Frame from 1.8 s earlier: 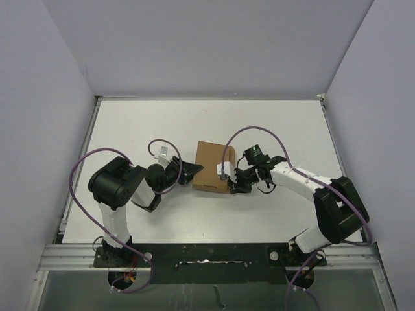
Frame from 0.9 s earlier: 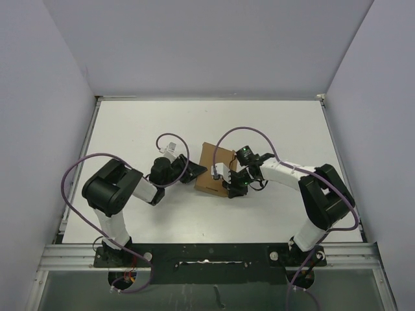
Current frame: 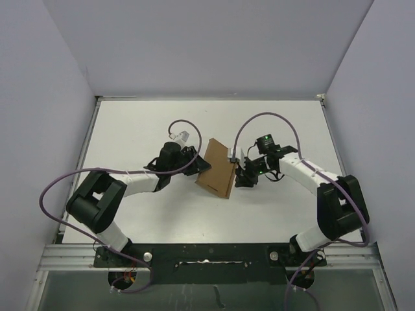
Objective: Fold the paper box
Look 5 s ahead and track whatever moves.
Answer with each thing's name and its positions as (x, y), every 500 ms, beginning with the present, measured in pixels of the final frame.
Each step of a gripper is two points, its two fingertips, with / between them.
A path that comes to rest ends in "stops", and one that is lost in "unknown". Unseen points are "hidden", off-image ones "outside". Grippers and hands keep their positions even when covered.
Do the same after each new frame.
brown cardboard box: (217, 168) (224, 170) (229, 173) (231, 177) (223, 172) (217, 174) (219, 176) stops
robot's left gripper: (206, 168)/(210, 166) (215, 167)/(221, 167) (226, 169)/(232, 171) (232, 172)/(237, 175) (225, 169)/(231, 171) (209, 169)/(213, 170) stops
robot's right gripper: (236, 185)/(236, 181) (253, 167)/(254, 164) (261, 163)/(263, 160) (265, 160)/(268, 157) (266, 159)/(268, 156) (259, 163)/(262, 158) (247, 171)/(253, 169) (249, 170)/(252, 169) (249, 172)/(251, 171) (249, 168)/(252, 167) (251, 164)/(253, 164)

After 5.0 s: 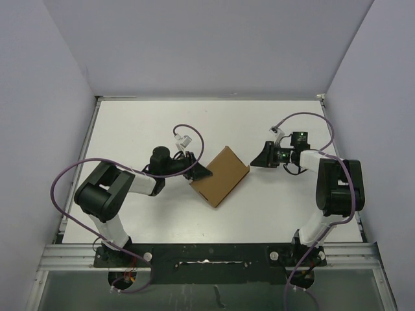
robot's right gripper: (251, 164)/(253, 164) (249, 166)/(250, 166) (246, 167)/(248, 167) (246, 167)/(248, 167) (245, 168)/(247, 167) (246, 169)/(247, 169) (246, 169)/(247, 169) (246, 169)/(248, 168) (246, 166)/(248, 165) (245, 169)/(246, 169) (245, 170)/(245, 170)

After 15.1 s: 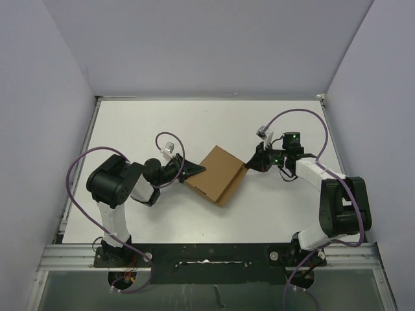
brown cardboard box: (217, 176) (216, 175) (216, 175) (215, 174) (215, 171) (220, 173) (225, 174) (231, 176) (231, 172) (233, 165) (236, 157)
robot's left gripper: (205, 171)/(205, 168) (203, 170)/(204, 168) (204, 168)/(205, 166) (202, 167)/(203, 165) (204, 161)/(205, 159) (210, 161)/(211, 160) (218, 160)/(218, 160) (225, 159)/(225, 159) (224, 155)/(225, 156) (206, 141)/(213, 139) (190, 178)/(200, 170)
robot's right gripper: (245, 165)/(246, 165) (245, 166)/(245, 165) (245, 166)/(245, 165) (246, 166)/(248, 163) (255, 162)/(259, 155) (259, 158)/(264, 152) (249, 163)/(251, 161) (245, 164)/(245, 163) (245, 161)/(245, 161) (246, 159)/(246, 160) (254, 150)/(254, 150)

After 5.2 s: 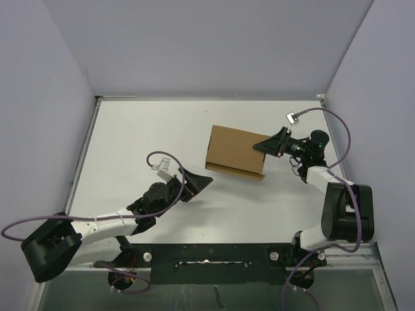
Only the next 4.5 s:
brown cardboard box: (237, 153) (237, 151) (236, 151) (238, 153) (241, 156) stops
robot's left gripper: (201, 185)/(211, 178) (206, 169)/(215, 160) (209, 162)/(213, 158) (205, 161)/(207, 158) (200, 161)/(205, 152) (218, 185)/(230, 189) (242, 190)/(245, 197) (249, 186)/(251, 193) (247, 183)/(249, 188) (249, 184)/(250, 187)
robot's right gripper: (253, 146)/(254, 146) (253, 145)/(254, 145) (251, 147)/(252, 146) (244, 150)/(247, 147) (244, 161)/(247, 161) (254, 161)/(257, 163) stops

